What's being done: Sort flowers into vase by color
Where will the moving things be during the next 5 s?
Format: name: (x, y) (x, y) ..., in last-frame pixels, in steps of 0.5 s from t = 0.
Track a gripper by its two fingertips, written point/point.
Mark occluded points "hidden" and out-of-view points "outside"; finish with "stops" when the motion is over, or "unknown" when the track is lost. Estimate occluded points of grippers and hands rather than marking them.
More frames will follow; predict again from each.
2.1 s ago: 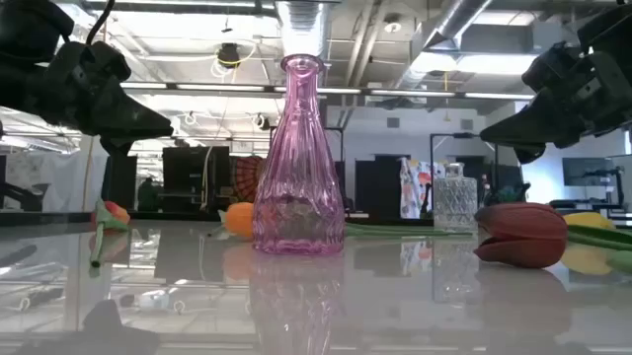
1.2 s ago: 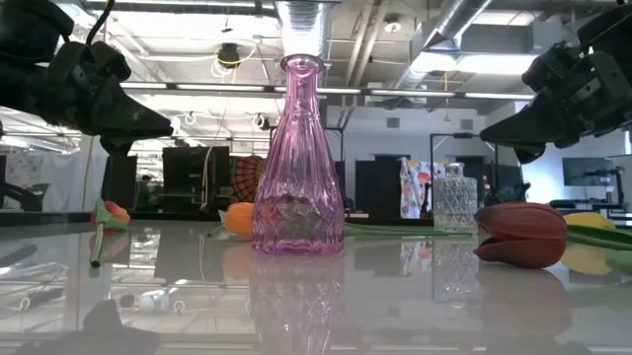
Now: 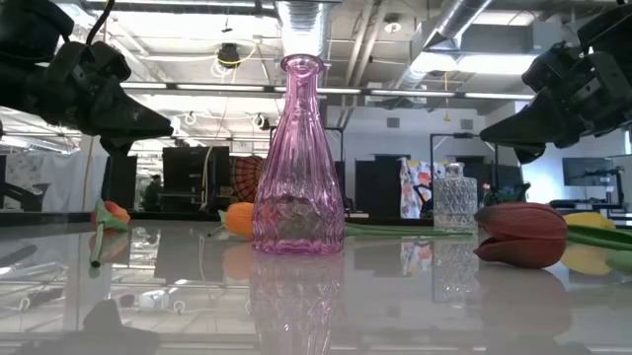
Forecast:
dark red tulip: (541, 235) (541, 235) (541, 235) (541, 235) (541, 235) (535, 209) (521, 143) (507, 78) (570, 20) (514, 36) (477, 34)
robot's left gripper: (171, 131)/(169, 127) (172, 131)/(170, 126) (167, 135)/(166, 128) (171, 117)/(166, 110) (171, 112)/(164, 106) stops
robot's right gripper: (481, 137)/(479, 139) (481, 137)/(479, 139) (468, 96)/(467, 98) (514, 96)/(513, 100) outside outside outside outside outside outside outside

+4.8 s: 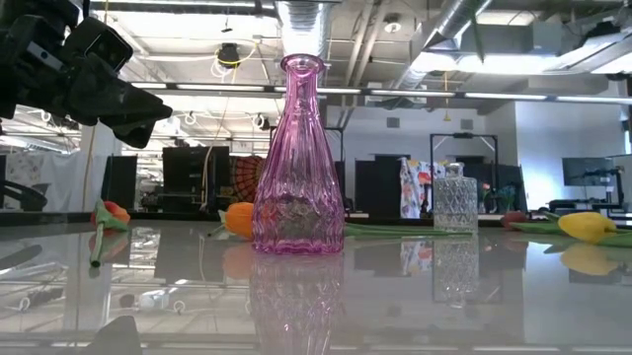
dark red tulip: (477, 34) hidden hidden (301, 31) (300, 45) (300, 61) (299, 96) (298, 110) stops
robot's left gripper: (168, 112)/(161, 107) (168, 112)/(162, 107) (171, 114)/(165, 108) (170, 118)/(164, 113) (169, 119)/(163, 114) (169, 121)/(163, 116) (170, 127)/(164, 123) (184, 141)/(183, 136) (217, 150)/(218, 147) (227, 176)/(233, 171) (247, 193)/(261, 183)
robot's right gripper: outside outside outside outside outside outside outside/(395, 1) (495, 16)/(486, 53) (493, 32)/(477, 59) (543, 132)/(513, 135) (548, 128)/(525, 137)

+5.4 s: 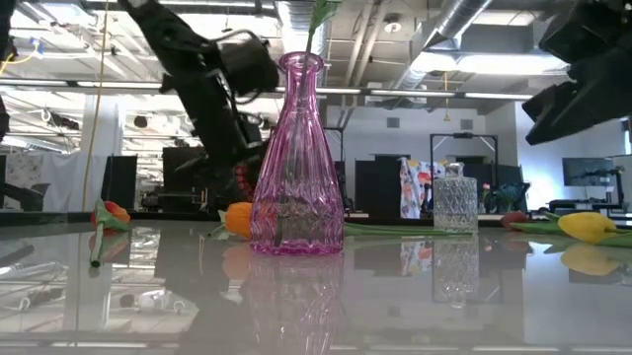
thin-stemmed flower: (235, 226) (235, 226) (227, 226) (219, 223) (267, 97) (297, 53) (318, 30) (324, 32) (328, 35) (330, 39) (333, 44)
robot's left gripper: (245, 213)/(262, 210) (221, 217)/(237, 216) (216, 236)/(230, 237) (226, 216)/(226, 216) (285, 83)/(285, 83) outside outside outside (355, 2)/(355, 2) stops
robot's right gripper: (550, 135)/(528, 144) (540, 139)/(520, 147) (540, 140)/(521, 148) (540, 139)/(522, 149) (535, 65)/(512, 87) outside outside outside/(367, 10) outside/(363, 3) outside/(349, 7) outside

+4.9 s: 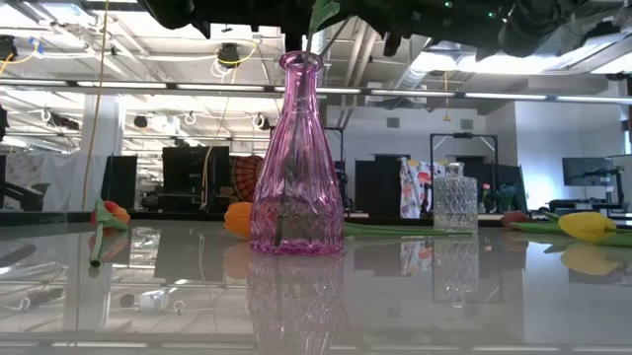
thin-stemmed flower: (331, 41) (338, 48) hidden hidden (308, 16) (305, 23) (303, 32) (305, 33) (309, 32) (302, 51) (299, 97)
robot's left gripper: (356, 5)/(356, 5) (330, 48)/(331, 43) (280, 121)/(283, 118) (272, 116)/(274, 113) (273, 113)/(275, 109) (273, 114)/(274, 109) (271, 118)/(273, 114) (271, 118)/(273, 114) stops
robot's right gripper: outside/(347, 1) outside outside outside outside outside outside outside outside outside outside

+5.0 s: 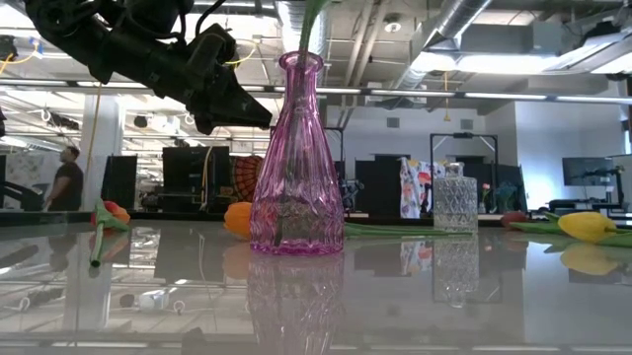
dark pink flower: (543, 224) (543, 224) (543, 224) (543, 224) (543, 224) (543, 224) (525, 195) (496, 148) hidden hidden hidden
robot's left gripper: (269, 122)/(271, 119) (265, 131)/(266, 128) (259, 141)/(261, 137) (257, 145)/(259, 141) (247, 154)/(250, 151) (244, 155)/(245, 151) (240, 158)/(242, 155) (242, 155)/(244, 153) (250, 144)/(252, 141) stops
robot's right gripper: outside (473, 13)/(445, 47) (608, 111)/(568, 120) (550, 171)/(553, 166) (537, 191)/(549, 182) (558, 234)/(573, 227) (566, 232)/(567, 232) (482, 136)/(482, 136) outside outside outside

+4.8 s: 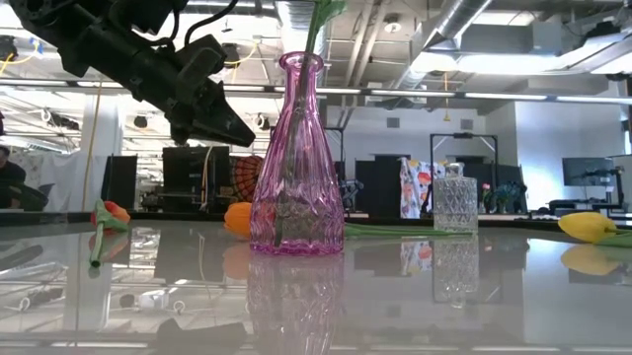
dark pink flower: hidden hidden hidden hidden hidden hidden (298, 54) (299, 85) (299, 104) stops
robot's left gripper: (251, 142)/(254, 139) (252, 141)/(255, 138) (252, 141)/(254, 138) (249, 146)/(251, 143) (249, 146)/(251, 143) (247, 148)/(249, 146) (247, 148)/(250, 146) (246, 149)/(247, 145) (119, 42)/(105, 18) outside outside

